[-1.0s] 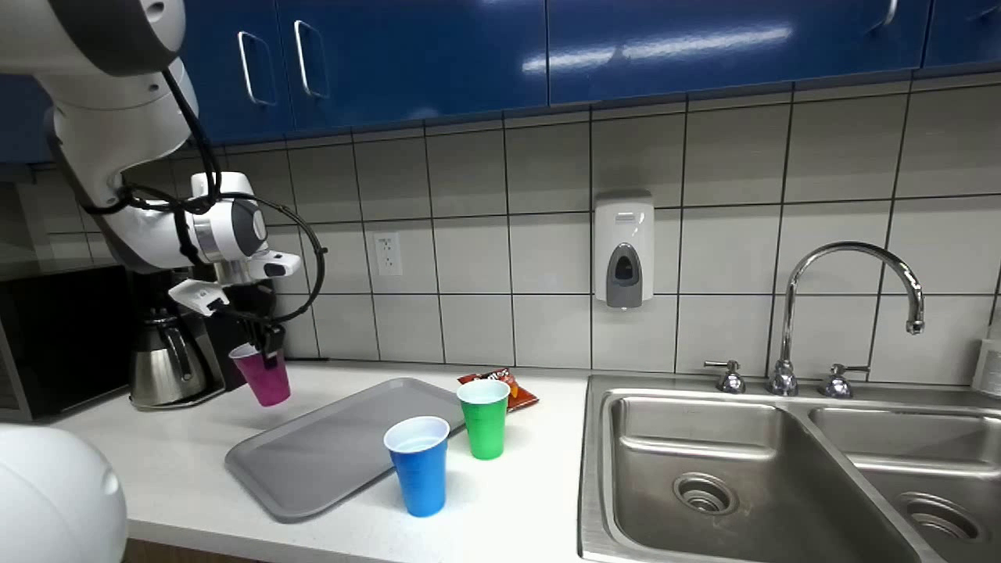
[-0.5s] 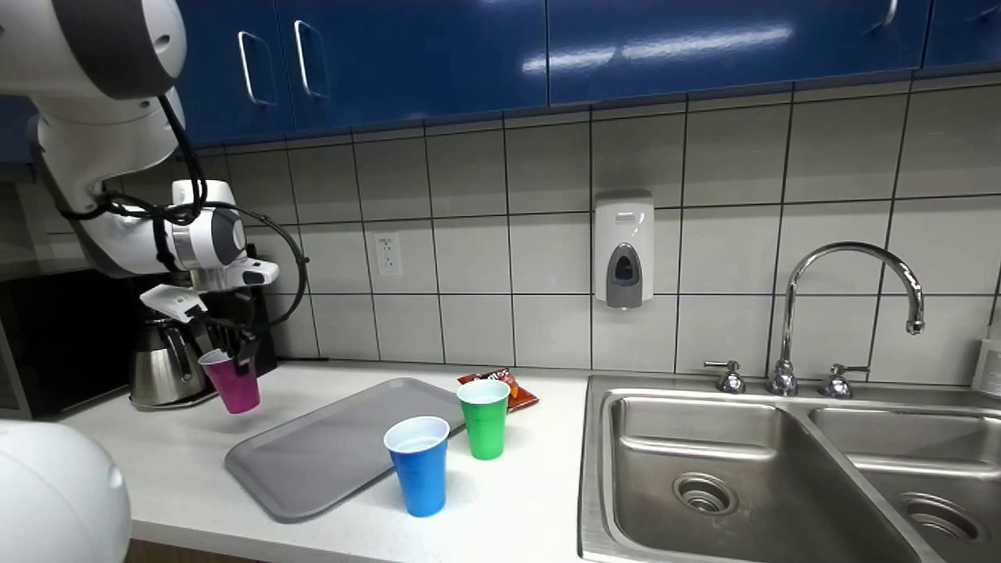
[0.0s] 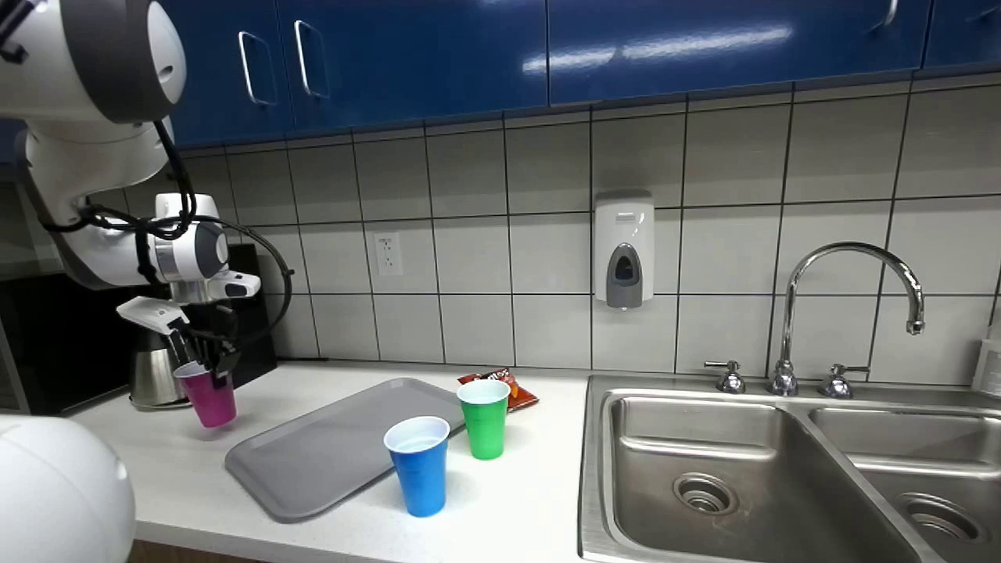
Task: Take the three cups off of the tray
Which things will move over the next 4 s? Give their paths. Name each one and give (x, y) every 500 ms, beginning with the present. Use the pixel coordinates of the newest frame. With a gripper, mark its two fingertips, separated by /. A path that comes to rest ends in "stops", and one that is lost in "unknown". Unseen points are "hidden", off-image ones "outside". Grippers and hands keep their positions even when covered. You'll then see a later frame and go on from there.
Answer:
purple plastic cup: (206, 394) (199, 407) stops
gripper: (222, 385)/(221, 385) (214, 398)/(213, 397) (216, 405)/(212, 404) (225, 404)/(203, 397) (229, 392)/(199, 381) (236, 372)/(206, 359) (257, 365)/(228, 352) (279, 360)/(249, 347) (294, 356)/(263, 342)

